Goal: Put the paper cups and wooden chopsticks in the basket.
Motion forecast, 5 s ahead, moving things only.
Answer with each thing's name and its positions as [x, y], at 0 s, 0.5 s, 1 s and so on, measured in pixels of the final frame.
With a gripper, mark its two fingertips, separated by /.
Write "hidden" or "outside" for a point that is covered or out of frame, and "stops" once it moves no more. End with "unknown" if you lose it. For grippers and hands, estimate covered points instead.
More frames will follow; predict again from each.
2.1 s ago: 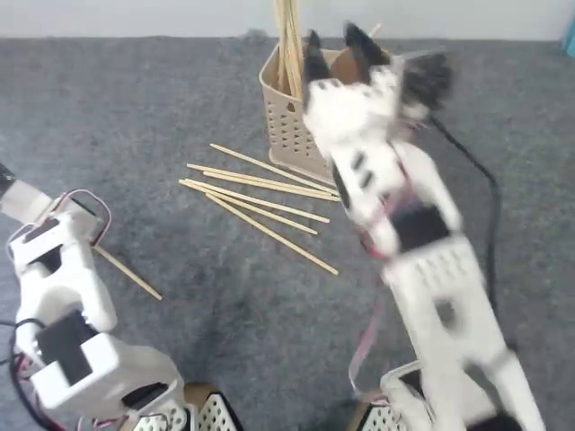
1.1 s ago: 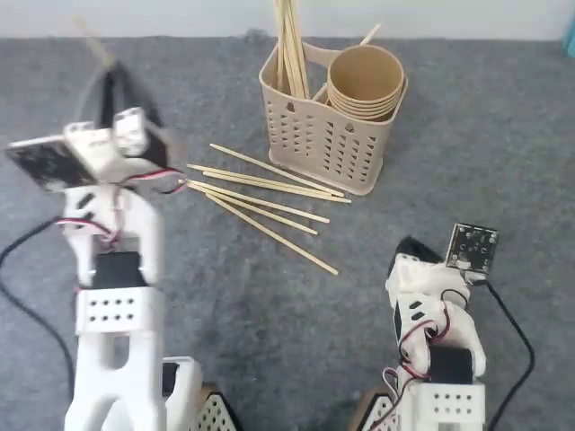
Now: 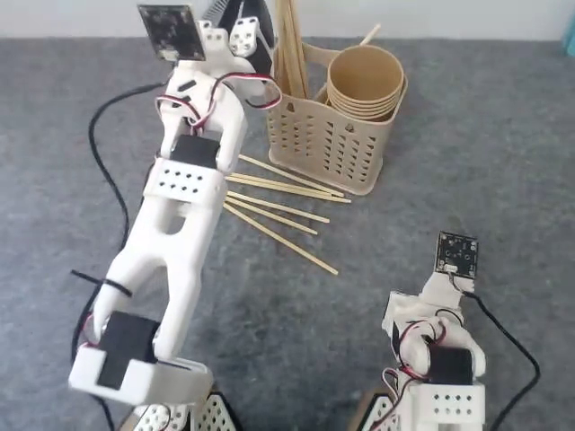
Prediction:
wooden chopstick: [269, 52] [268, 53] [267, 58] [268, 74] [270, 86] stops
wooden chopstick: [271, 233] [271, 233] [271, 233] [271, 233] [271, 233] [271, 233] [271, 233] [271, 233] [269, 237] [256, 252] [242, 267]
left gripper: [243, 0]/[251, 0] [241, 0]/[250, 0] [235, 1]/[253, 1] [238, 4]/[277, 3] [230, 0]/[287, 0] [119, 87]/[166, 72] [175, 197]/[213, 186] [205, 204]/[236, 193] [212, 216]/[235, 204] [211, 221]/[222, 218] [218, 223]/[223, 221]

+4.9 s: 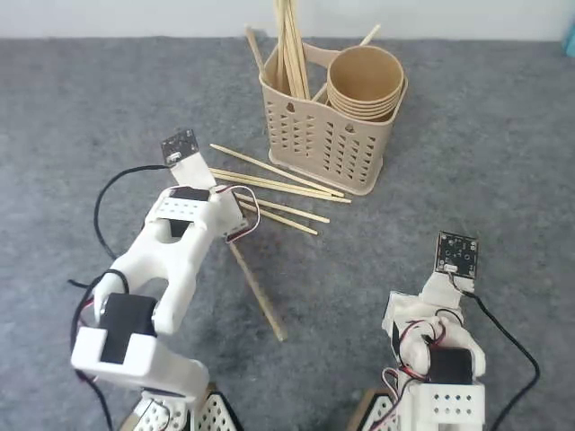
wooden chopstick: [243, 267] [235, 270] [212, 186] [205, 99] [221, 28] [270, 31] [276, 31] [282, 53] [286, 71] stops
left gripper: [218, 224]/[224, 222] [216, 221]/[221, 219] [185, 142]/[191, 140] [172, 63]/[180, 62] [187, 0]/[196, 0] [248, 0]/[256, 0] [255, 0]/[263, 0] [257, 0]/[271, 0] [245, 0]/[293, 0] [135, 85]/[176, 76] [110, 181]/[144, 171]
right gripper: [406, 303]/[412, 301] [406, 303]/[412, 301] [406, 301]/[412, 300] [398, 289]/[404, 287] [387, 274]/[394, 270] stops

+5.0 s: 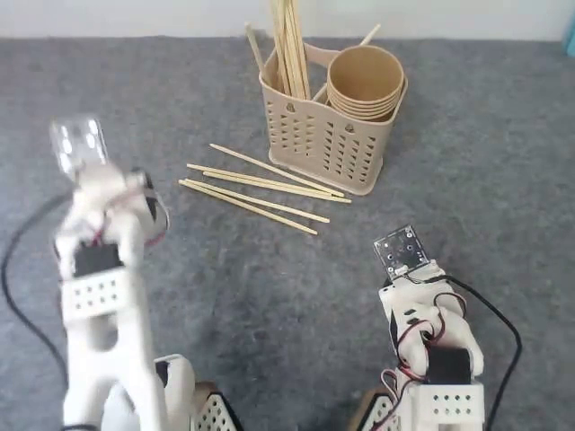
wooden chopstick: [248, 207] [248, 207] [248, 207] [248, 207] [251, 210] [254, 212] [253, 180] [268, 94] [305, 35] [297, 54] [296, 76]
wooden chopstick: [257, 200] [257, 200] [257, 200] [257, 200] [259, 206] [261, 210] [261, 178] [277, 92] [310, 35] [302, 54] [301, 77]
left gripper: [110, 181]/[144, 171] [101, 235]/[133, 224] [68, 237]/[95, 221] stops
right gripper: [387, 276]/[394, 272] [372, 284]/[381, 277] [307, 253]/[327, 235] [265, 227]/[283, 208] [242, 212]/[255, 198] [247, 208]/[252, 202] [249, 179]/[255, 172] [265, 88]/[273, 83] [295, 0]/[307, 0] [300, 5]/[312, 5] [286, 27]/[305, 25]

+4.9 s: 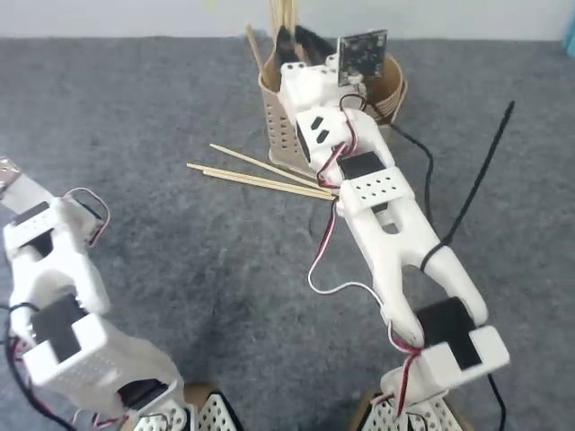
wooden chopstick: [270, 86] [283, 84] [283, 84] [283, 84] [285, 81] stops
wooden chopstick: [293, 72] [311, 94] [313, 100] [314, 103] [314, 99] stops
wooden chopstick: [297, 72] [314, 96] [316, 102] stops
wooden chopstick: [259, 181] [259, 181] [259, 181] [259, 181] [259, 181] [259, 182] [261, 187] [261, 187] [261, 187] [260, 204] [258, 233]
wooden chopstick: [277, 187] [277, 187] [277, 187] [277, 187] [277, 187] [276, 189] [275, 197] [275, 197] [275, 197] [275, 210] [275, 232]
wooden chopstick: [277, 170] [277, 170] [277, 170] [277, 170] [277, 170] [277, 172] [279, 176] [280, 177] [280, 181] [281, 196] [281, 219]
right gripper: [283, 26]/[296, 25] [297, 31]/[338, 25] [257, 109]/[294, 100] [225, 169]/[259, 158] [226, 156]/[260, 150] [228, 153]/[261, 149] [234, 183]/[261, 171] [232, 183]/[259, 173] [242, 184]/[269, 176] [239, 205]/[267, 194] [228, 241]/[257, 220]

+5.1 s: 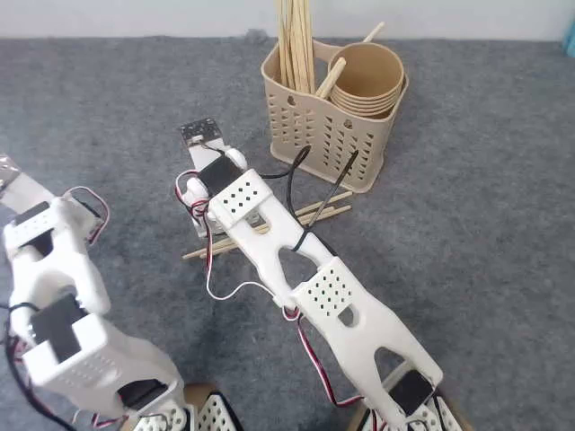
wooden chopstick: [258, 233] [258, 233] [258, 233] [257, 238] [257, 242] [253, 232] [282, 168] [296, 76] [291, 40] [294, 56] [298, 71]
wooden chopstick: [275, 232] [275, 232] [275, 233] [273, 240] [272, 247] [267, 240] [290, 181] [299, 87] [295, 45] [301, 58] [308, 71]
wooden chopstick: [281, 219] [281, 219] [280, 221] [276, 229] [271, 238] [266, 232] [297, 190] [322, 214] [323, 237] stops
right gripper: [231, 241]/[260, 220] [235, 238]/[263, 218] [263, 236]/[280, 215] [259, 240]/[272, 224] [256, 244]/[264, 233] [252, 234]/[256, 227] [280, 165]/[288, 161] [293, 55]/[302, 54] [299, 13]/[310, 13] [318, 36]/[332, 34] [336, 58]/[353, 55]

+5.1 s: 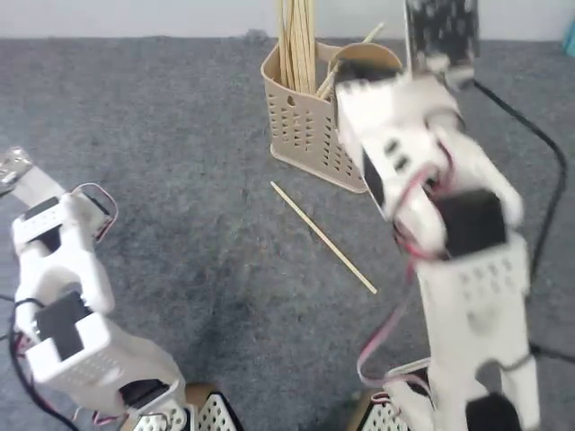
wooden chopstick: [323, 237] [323, 237] [323, 237] [323, 237] [297, 235] [271, 232] [244, 230] [187, 88] hidden [278, 45] [280, 65]
left gripper: [75, 230]/[102, 215] [162, 203]/[191, 190] [243, 194]/[271, 184] [262, 198]/[287, 184] [246, 189]/[265, 180] [229, 181]/[242, 175] [213, 173]/[219, 171] [133, 12]/[141, 9] [144, 0]/[153, 0] [237, 0]/[246, 0] [236, 0]/[293, 4]
right gripper: [340, 63]/[358, 59] [424, 210]/[442, 207] [414, 274]/[426, 268] [426, 295]/[434, 295] [425, 297]/[433, 297] [425, 299]/[432, 299] stops

